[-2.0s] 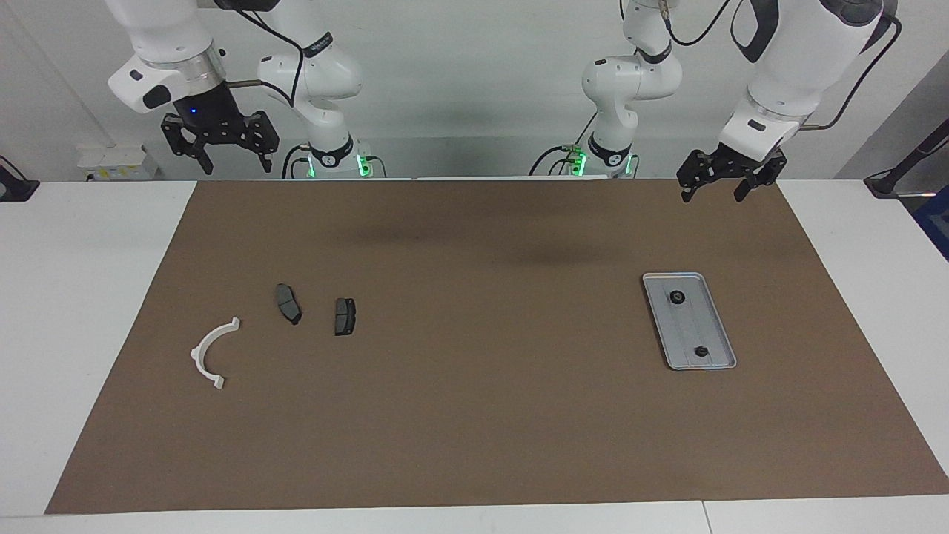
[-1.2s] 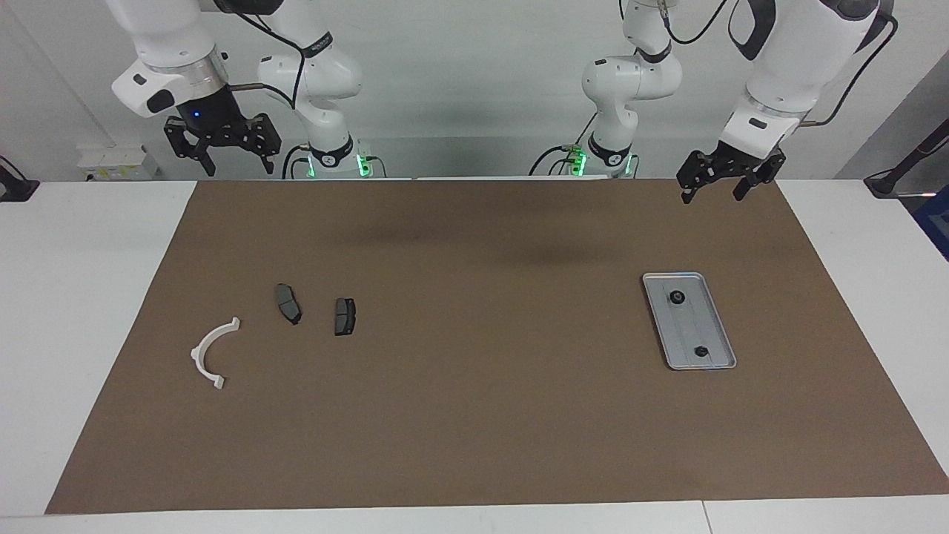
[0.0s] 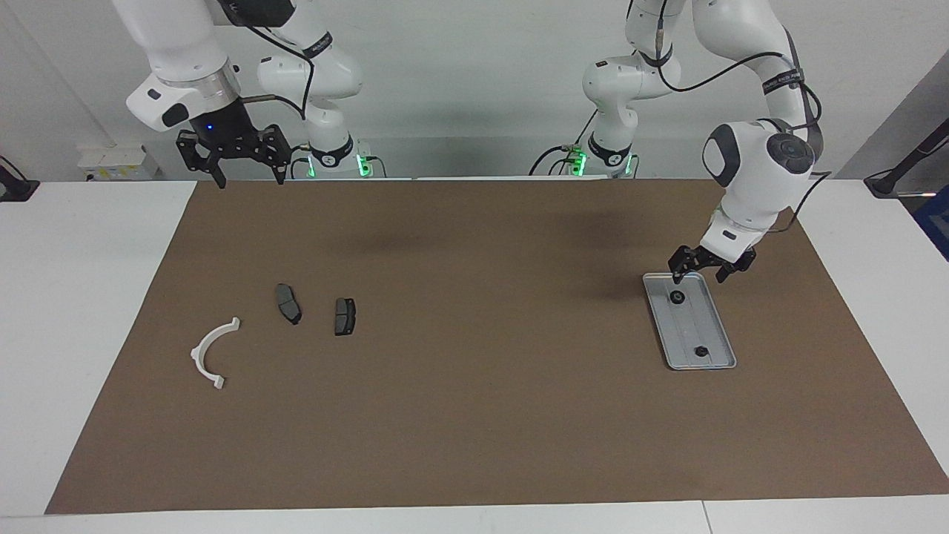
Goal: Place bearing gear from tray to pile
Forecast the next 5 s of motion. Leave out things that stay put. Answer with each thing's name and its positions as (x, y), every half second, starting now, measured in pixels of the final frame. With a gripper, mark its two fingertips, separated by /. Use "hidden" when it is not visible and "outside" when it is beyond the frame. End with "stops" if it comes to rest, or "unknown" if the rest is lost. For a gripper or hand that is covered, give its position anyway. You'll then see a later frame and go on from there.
larger black bearing gear: (678, 297) (678, 297) (678, 297) (678, 297) (678, 297) (666, 293) (642, 286) (593, 276) (514, 269) (493, 289) (491, 294)
robot's left gripper: (679, 282)/(720, 279) (667, 289)/(706, 288) (663, 297)/(701, 297) (668, 298)/(705, 299) (672, 300)/(705, 300) (680, 303)/(694, 303) (689, 293)/(704, 292) (574, 272)/(589, 268) (504, 276)/(518, 272) (485, 298)/(498, 293) (487, 301)/(500, 296)
robot's right gripper: (225, 183)/(279, 180) (224, 196)/(278, 194) (224, 196)/(278, 193) (224, 196)/(278, 194) (224, 196)/(278, 194) (224, 197)/(278, 194) (223, 197)/(276, 195) (223, 198)/(277, 196) stops

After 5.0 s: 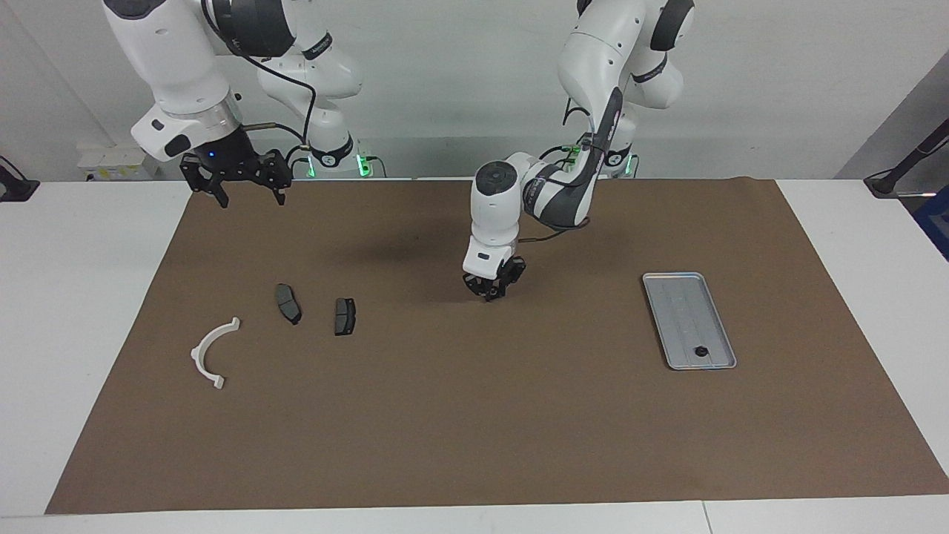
robot's left gripper: (487, 301)/(500, 296) (485, 301)/(500, 296) (519, 311)/(558, 296) (633, 290)/(676, 281) (713, 279)/(758, 279) (717, 296)/(761, 296) (711, 314)/(754, 314) (696, 343)/(737, 344) (686, 348)/(726, 349) stops
robot's right gripper: (227, 204)/(280, 201) (228, 211)/(281, 209) (234, 211)/(286, 209) (296, 214)/(344, 218) (374, 237)/(417, 246) (437, 257)/(476, 269) (479, 268)/(516, 281) (479, 284)/(514, 298) (478, 286)/(512, 300) (480, 290)/(506, 300) (486, 294)/(499, 299)

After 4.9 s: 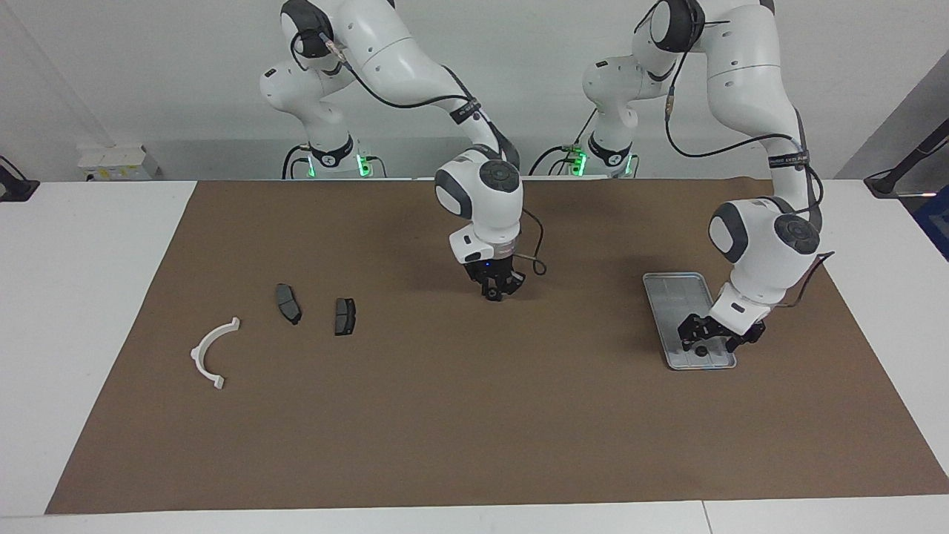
larger black bearing gear: (491, 294) (483, 296) (387, 288) (287, 295) (263, 328) (260, 354) stops
smaller black bearing gear: (701, 352) (701, 352) (701, 352) (701, 352) (697, 347) (687, 320) (570, 295) (500, 291) (483, 297) stops
robot's left gripper: (689, 349)/(730, 349) (689, 351)/(729, 351) (689, 352)/(726, 352) (697, 357)/(715, 356) (698, 351)/(708, 350) (688, 322)/(698, 322) (545, 297)/(555, 294) (483, 290)/(492, 287) (482, 305)/(491, 302) (478, 308)/(499, 301) (508, 318)/(545, 305)
robot's right gripper: (486, 294)/(499, 299) (476, 295)/(489, 300) (381, 290)/(398, 291) (282, 298)/(300, 295) (255, 332)/(272, 328) (252, 357)/(269, 353) (253, 362)/(269, 358) (247, 363)/(274, 357) (236, 356)/(282, 346) (232, 327)/(281, 315) (274, 289)/(324, 283)

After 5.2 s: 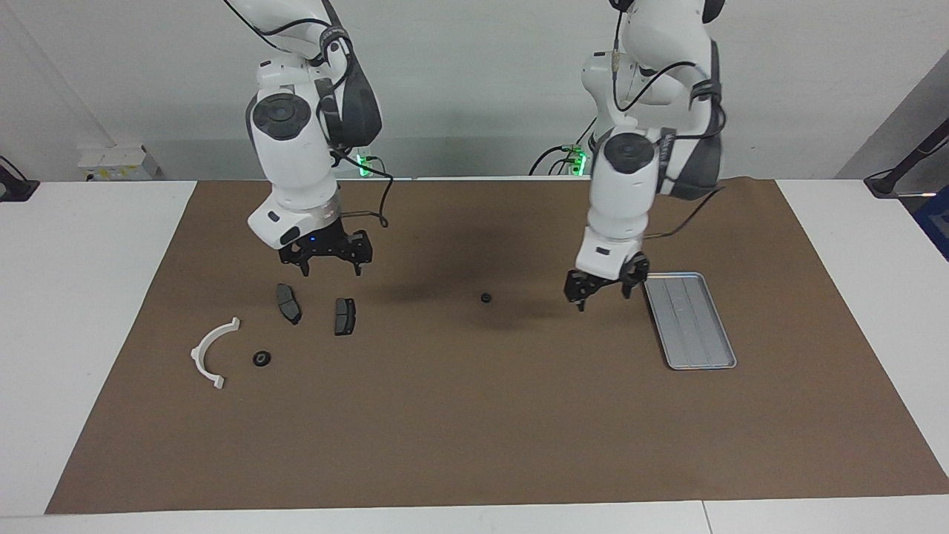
smaller black bearing gear: (485, 298) (485, 298) (485, 298) (485, 298) (485, 298) (485, 298) (485, 298) (464, 296) (399, 288) (322, 301) (287, 335)
robot's left gripper: (583, 309)/(625, 296) (744, 224)/(794, 219) (754, 195)/(804, 194) (713, 201)/(764, 205) (705, 200)/(757, 205) (707, 201)/(758, 205) stops
robot's right gripper: (308, 273)/(356, 273) (385, 247)/(428, 256) (436, 259)/(476, 270) (461, 275)/(499, 285) (471, 288)/(505, 299) (474, 292)/(506, 302) (479, 298)/(497, 304) (481, 300)/(490, 303) (408, 292)/(419, 294) (305, 303)/(318, 302) (283, 337)/(295, 335)

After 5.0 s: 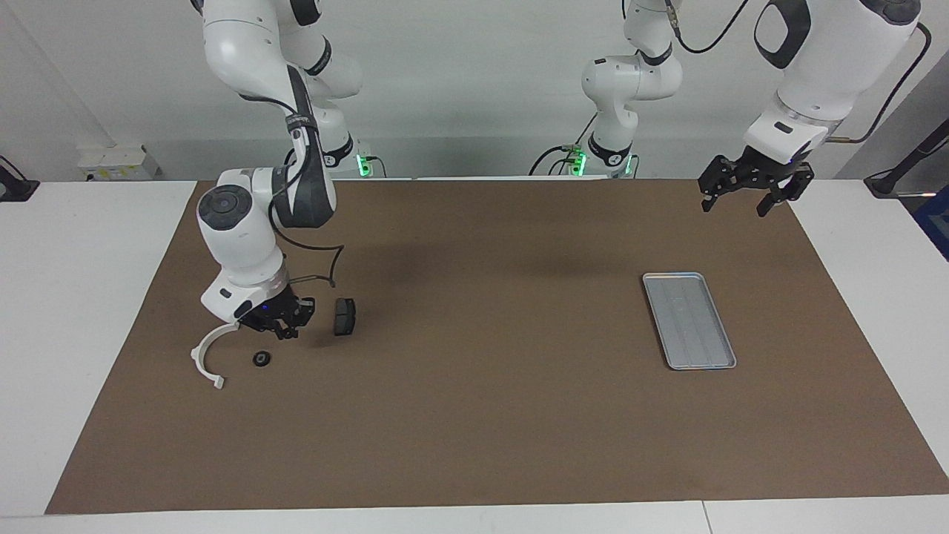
smaller black bearing gear: (286, 334) (298, 351) (302, 359) stops
robot's right gripper: (281, 336)/(294, 334) (294, 357)/(305, 355) (297, 363)/(308, 361) (290, 364)/(316, 360) (279, 359)/(323, 352) (269, 349)/(315, 342) (256, 335)/(303, 330) (243, 247)/(294, 242) (237, 190)/(289, 187) stops

